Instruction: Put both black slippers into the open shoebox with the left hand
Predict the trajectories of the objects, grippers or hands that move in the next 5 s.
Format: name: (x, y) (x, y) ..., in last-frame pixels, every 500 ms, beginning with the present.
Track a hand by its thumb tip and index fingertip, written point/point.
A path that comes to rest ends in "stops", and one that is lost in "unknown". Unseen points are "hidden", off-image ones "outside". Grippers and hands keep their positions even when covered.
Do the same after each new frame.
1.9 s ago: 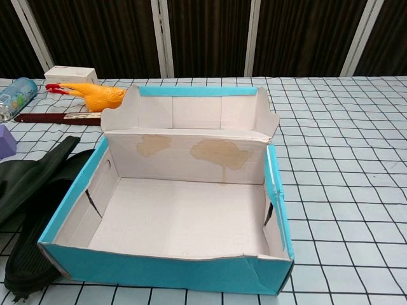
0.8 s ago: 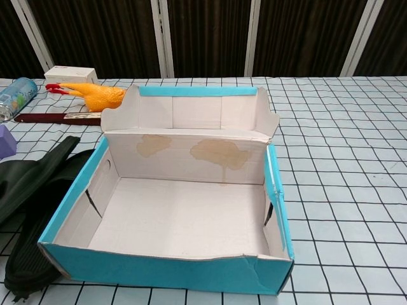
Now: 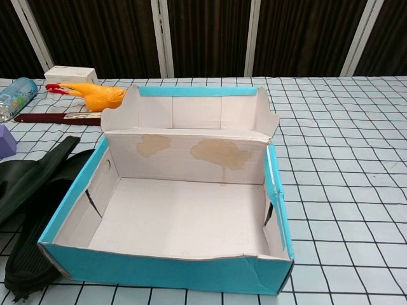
black slipper: (22, 182) (22, 182) (22, 182) (22, 182) (21, 181) (19, 180) (20, 177) (6, 161) (0, 86) (67, 22) (178, 75)
robot's left hand: outside outside outside outside outside outside outside outside outside outside (113, 50)

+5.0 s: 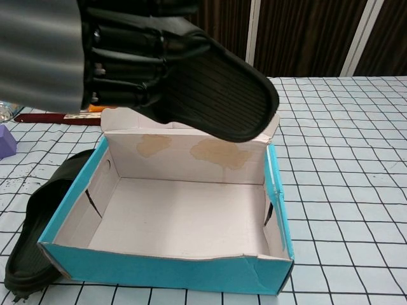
black slipper: (178, 75) (196, 81) (146, 83) (164, 103) (175, 114) (175, 127) (179, 133) (181, 139) (183, 143) (181, 144) (182, 149)
silver and black robot hand: (149, 44)/(200, 4) (156, 51)/(200, 10) (86, 70)/(118, 35) (102, 90)/(133, 56) (116, 103)/(148, 71) (126, 119)/(158, 90) (134, 128)/(166, 101) (141, 135)/(173, 111) (146, 142)/(178, 120) (147, 145)/(178, 123) (150, 150)/(181, 128)

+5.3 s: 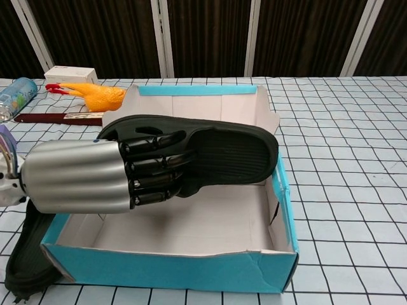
black slipper: (184, 155) (181, 164) (174, 170) (175, 176) (177, 179) (177, 182) stops
black slipper: (54, 219) (54, 219) (46, 215) stops
turquoise shoebox: (181, 196) (179, 196) (167, 195) (170, 193) (174, 191) stops
silver and black robot hand: (154, 157)/(185, 134) (156, 168)/(188, 151) (153, 171)/(184, 150) (152, 175)/(189, 149) (142, 171)/(195, 136) (124, 166)/(198, 127) (64, 109)/(165, 66) outside outside (16, 171)/(43, 111) (33, 179)/(61, 124)

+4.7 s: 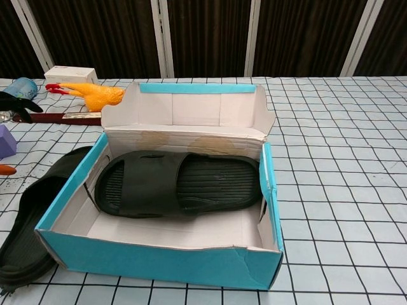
black slipper: (46, 215) (46, 215) (46, 215) (44, 217) (42, 218) (39, 207) (31, 174) (49, 97) (116, 88) (162, 116) (175, 151)
silver and black robot hand: (16, 171)/(43, 111) (41, 183)/(68, 129) (52, 186)/(76, 139) (63, 190)/(82, 154) (66, 190)/(83, 157) (66, 176)/(82, 146) (45, 145)/(64, 114) (51, 70)/(92, 26) (113, 85)/(184, 51) (158, 125)/(240, 103) (173, 159)/(252, 148)

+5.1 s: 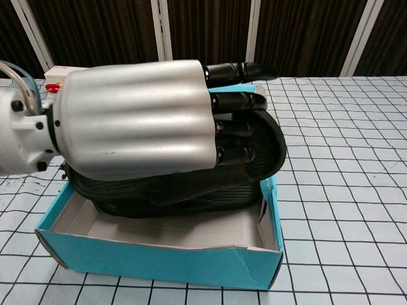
black slipper: (177, 184) (177, 184) (177, 184) (177, 185) (175, 186) (171, 186) (169, 183) (168, 181) stops
black slipper: (176, 157) (182, 177) (178, 193) (171, 203) (166, 213) (160, 216) (156, 211) (153, 208) stops
turquoise shoebox: (174, 191) (174, 191) (174, 191) (172, 192) (169, 193) (164, 193) (162, 190) (161, 188) stops
silver and black robot hand: (175, 165)/(253, 156) (180, 187)/(258, 180) (175, 200)/(252, 193) (168, 210)/(243, 206) (164, 222)/(238, 221) (162, 229)/(234, 228) (161, 224)/(235, 220) (157, 215)/(245, 215) (145, 205)/(247, 207) (103, 172)/(212, 163) (58, 134)/(168, 106)

